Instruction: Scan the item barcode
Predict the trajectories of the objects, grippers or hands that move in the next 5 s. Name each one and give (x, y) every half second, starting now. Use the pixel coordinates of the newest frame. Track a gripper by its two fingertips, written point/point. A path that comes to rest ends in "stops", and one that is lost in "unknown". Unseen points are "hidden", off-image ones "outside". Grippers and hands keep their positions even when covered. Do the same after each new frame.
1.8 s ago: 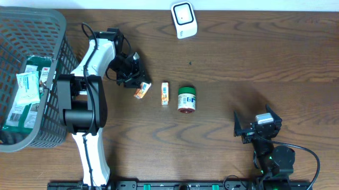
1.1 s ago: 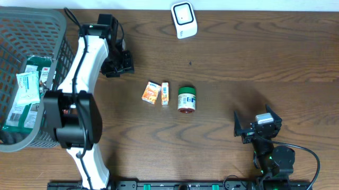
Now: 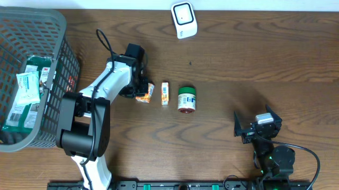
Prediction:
orange tissue pack: (145, 92) (140, 92) (140, 92) (142, 92) (147, 92) (150, 91) stops
robot's left gripper: (136, 95)/(141, 94) (124, 83)/(135, 82) (139, 90)/(149, 92) (121, 87)/(129, 87) (132, 94)/(140, 93) (136, 90)/(145, 90) (114, 56)/(131, 55) outside/(12, 38) (3, 70)/(27, 60) (23, 80)/(46, 76) (27, 89)/(50, 86)

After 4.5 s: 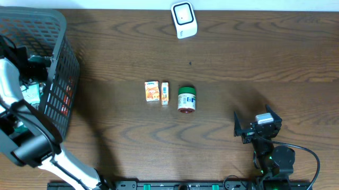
green 3M gloves package: (29, 94) (29, 94) (29, 94) (29, 94) (29, 94) (29, 94) (26, 94) (20, 88) (14, 82) (6, 69) (85, 74)
pale teal wipes pack: (28, 88) (25, 88) (25, 89) (24, 89) hidden hidden hidden hidden hidden hidden (111, 73)
robot's left gripper: (23, 80)/(46, 76) (27, 89)/(50, 86) (29, 85)/(50, 81) (28, 91)/(51, 89) (30, 91)/(54, 92) (18, 92)/(43, 92) (13, 96)/(37, 92) (13, 93)/(34, 89) (17, 88)/(19, 87) outside (92, 68)/(97, 68)

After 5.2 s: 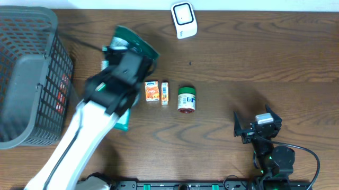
green 3M gloves package: (126, 78) (126, 91) (126, 105) stops
pale teal wipes pack: (111, 73) (113, 86) (114, 99) stops
red stick sachet: (62, 93) (62, 93) (62, 93) (62, 93) (62, 93) (62, 93) (62, 94) (59, 96) (53, 98) (53, 98) (40, 88)
robot's left gripper: (118, 80)/(122, 80) (127, 95)/(131, 94) (122, 101)/(137, 98) (90, 72)/(112, 67) outside (25, 90)/(42, 79) (46, 91)/(62, 84) (47, 92)/(62, 87) (24, 104)/(37, 92) (36, 94)/(49, 82) (50, 98)/(51, 97)

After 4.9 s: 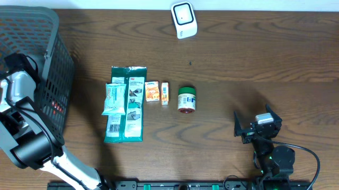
red stick sachet: (51, 98) (40, 65) (86, 52) (120, 52) (127, 53) (144, 57) (149, 58) (149, 58) (149, 58) (149, 57) (170, 62)
robot's left gripper: (51, 98)/(52, 97) outside/(1, 47) (102, 54)/(103, 54) (121, 51)/(121, 51) (130, 53)/(130, 52) (148, 59)/(148, 59) (151, 60)/(151, 60) (151, 60)/(151, 60) (151, 60)/(151, 60) (151, 60)/(151, 60) (146, 52)/(151, 53)
robot's right gripper: (235, 112)/(263, 105) (235, 112)/(263, 105) (236, 112)/(265, 106) (232, 110)/(263, 98) (219, 108)/(238, 81) (201, 120)/(199, 89) (170, 85)/(172, 71) (151, 88)/(152, 74) (147, 80)/(149, 70) (144, 78)/(146, 70) (146, 77)/(146, 77)

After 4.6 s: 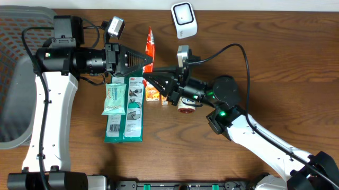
red stick sachet: (149, 57) (178, 64) (208, 71) (218, 79) (215, 87) (213, 94) (209, 98) stops
robot's left gripper: (151, 60)/(151, 60) (140, 46)/(149, 48) (112, 53)/(128, 49) (105, 59)/(122, 55) (104, 59)/(122, 55) (108, 61)/(118, 58) (107, 62)/(120, 58) (105, 73)/(123, 68) (102, 81)/(124, 74) stops
robot's right gripper: (144, 75)/(145, 74) (151, 77)/(151, 77) (206, 83)/(206, 83) (220, 99)/(220, 99) (203, 98)/(227, 96) (217, 95)/(217, 95) (201, 97)/(214, 96) (212, 100)/(237, 99) stops

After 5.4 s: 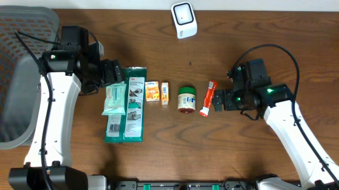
jar with green lid: (186, 100) (186, 100) (186, 100) (186, 100) (186, 100) (188, 100) (187, 99) (187, 99) (187, 95) (189, 89) (191, 90)
robot's right gripper: (213, 101)/(237, 100) (210, 97)/(234, 96) (221, 93)/(226, 94) (183, 82)/(210, 83) (177, 88)/(201, 89) (179, 92)/(198, 93) (173, 95)/(191, 95) (175, 94)/(192, 92) (177, 87)/(191, 85) (180, 80)/(194, 77) (183, 81)/(197, 78)

